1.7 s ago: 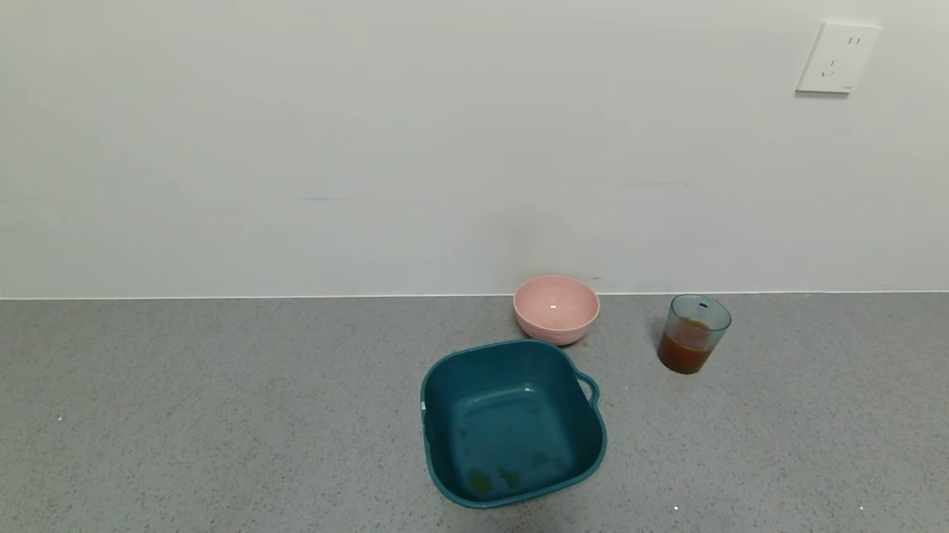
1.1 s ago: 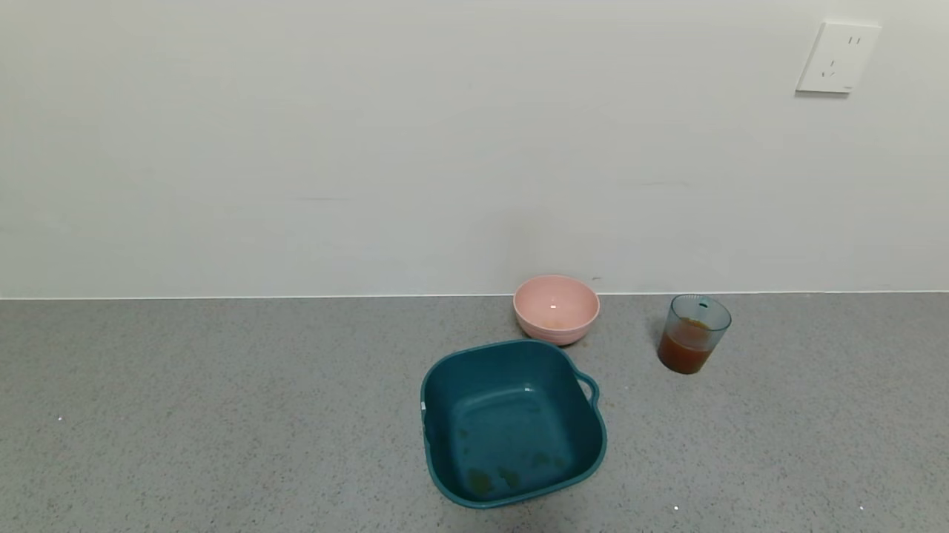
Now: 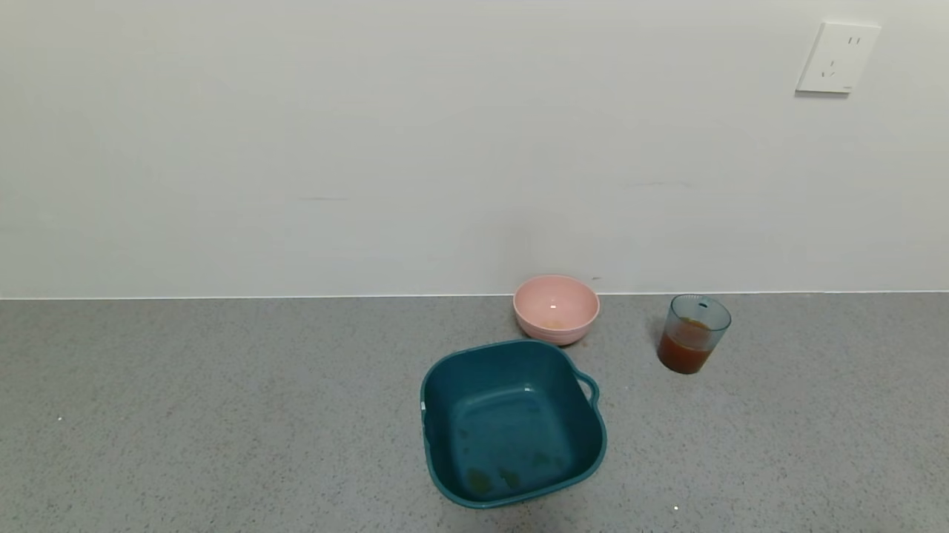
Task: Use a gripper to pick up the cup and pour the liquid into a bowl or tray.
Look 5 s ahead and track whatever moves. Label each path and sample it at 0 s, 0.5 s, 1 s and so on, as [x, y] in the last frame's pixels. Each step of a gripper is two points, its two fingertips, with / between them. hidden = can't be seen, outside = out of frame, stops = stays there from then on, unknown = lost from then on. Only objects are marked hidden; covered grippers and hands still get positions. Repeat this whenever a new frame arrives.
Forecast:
robot's right gripper: outside [910, 398]/outside [773, 394]/[850, 384] [721, 398]/[788, 391] [693, 375]/[755, 370] [676, 375]/[734, 370] [669, 356]/[725, 353] [667, 343]/[721, 341] [664, 336]/[718, 334] [667, 335]/[709, 334] [669, 336]/[711, 334]

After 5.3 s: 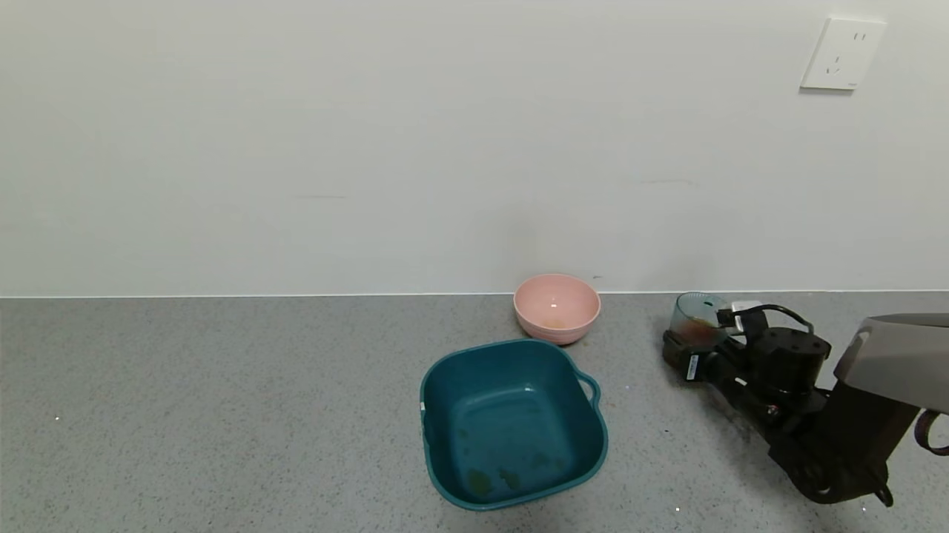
translucent blue cup: [697, 332] [702, 305] [706, 255] [693, 241] [672, 244] [649, 250] [623, 261] [612, 269] [607, 274] stops
robot's right gripper: [672, 334]/[713, 333] [677, 311]/[720, 309] [678, 260]/[724, 255] [667, 248]/[712, 237] [652, 255]/[694, 237] [631, 260]/[672, 240] [610, 271]/[648, 249] [601, 279]/[636, 253] [601, 288]/[631, 257] [604, 295]/[629, 260] [608, 300]/[629, 263]

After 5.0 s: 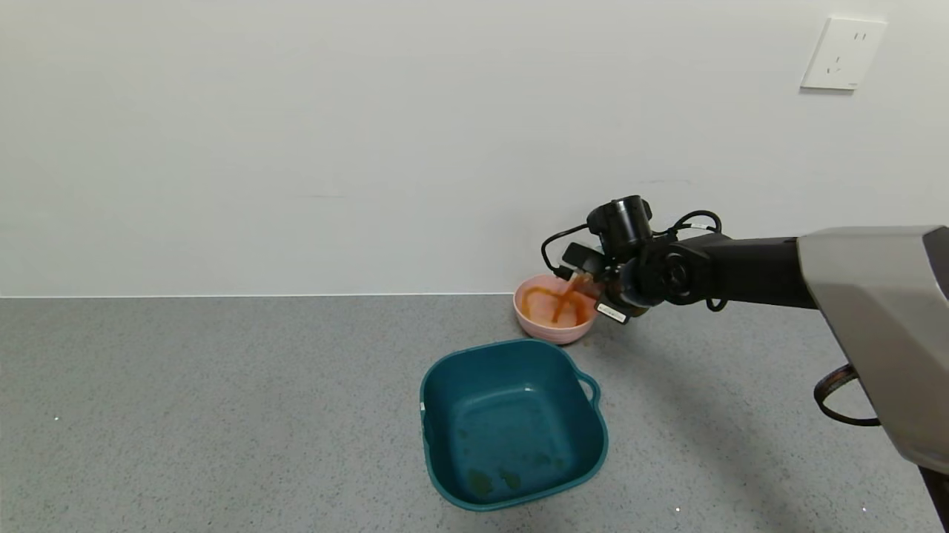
translucent blue cup: [602, 277] [602, 273] [605, 268] [607, 262] [601, 253] [587, 249] [577, 251] [580, 256] [624, 251] [682, 265] [710, 280]
robot's right gripper: [608, 300]/[629, 263] [609, 296]/[628, 257] [618, 289]/[631, 247] [626, 282]/[631, 238] [625, 269]/[624, 225] [618, 256]/[610, 214] [612, 257]/[601, 216] [613, 263]/[604, 220] [631, 276]/[638, 230] [671, 286]/[701, 246] [685, 295]/[731, 278]

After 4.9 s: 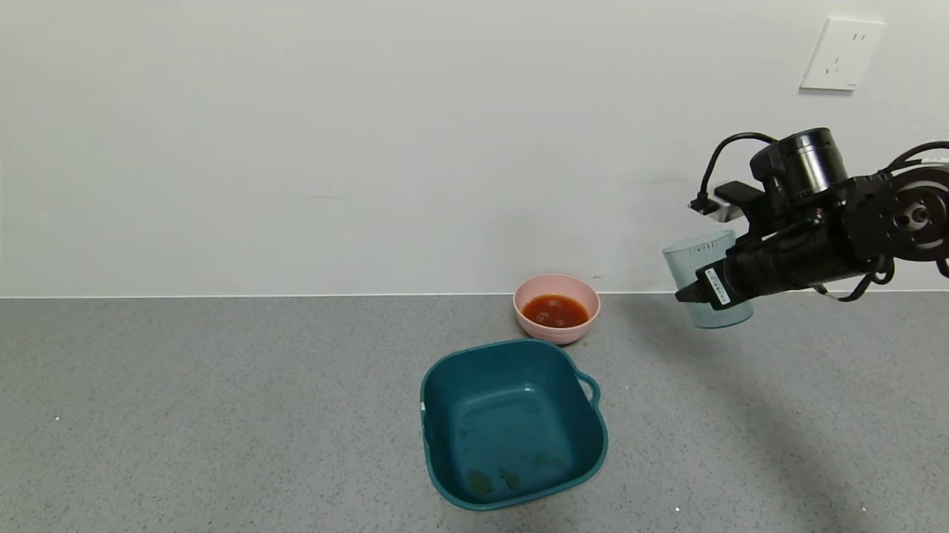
translucent blue cup: [709, 280] [720, 284] [731, 297] [744, 310] [738, 321] [727, 341] stops
robot's right gripper: [685, 293]/[731, 273] [691, 296]/[741, 288] [700, 300]/[750, 298] [714, 313]/[764, 314] [712, 323]/[760, 325] [702, 344]/[747, 345] [697, 349]/[748, 351] [698, 354]/[755, 355] [723, 362]/[787, 362] [806, 384]/[886, 382] outside

